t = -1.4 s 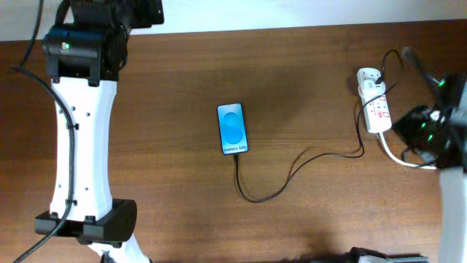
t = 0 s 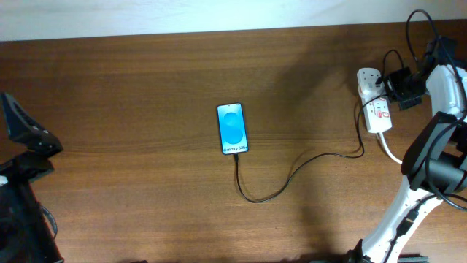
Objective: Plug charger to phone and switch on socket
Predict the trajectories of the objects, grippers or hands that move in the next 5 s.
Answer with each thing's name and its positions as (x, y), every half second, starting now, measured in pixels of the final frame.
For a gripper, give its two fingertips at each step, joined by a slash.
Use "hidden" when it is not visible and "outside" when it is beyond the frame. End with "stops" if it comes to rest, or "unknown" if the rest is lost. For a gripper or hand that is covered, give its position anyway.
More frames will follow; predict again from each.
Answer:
robot's left gripper: outside/(4, 94) outside/(4, 94) outside/(2, 93) outside/(24, 93) outside outside outside outside outside outside outside
robot's right gripper: (381, 95)/(381, 95) (383, 94)/(383, 94) (376, 99)/(376, 99) outside outside outside outside outside (369, 144)/(403, 145) (346, 151)/(375, 161) (336, 155)/(372, 157)

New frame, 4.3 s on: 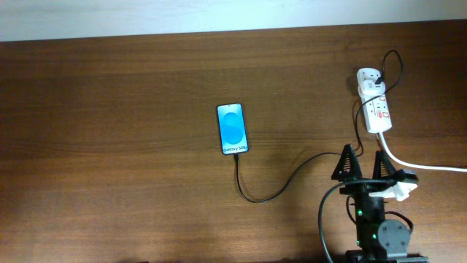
robot's left gripper: outside outside outside (102, 203)/(158, 219) (121, 161)/(163, 168) (118, 166)/(158, 169) (109, 170)/(150, 168) stops
robot's right gripper: (349, 146)/(379, 153) (346, 151)/(376, 161) (333, 156)/(371, 156) stops

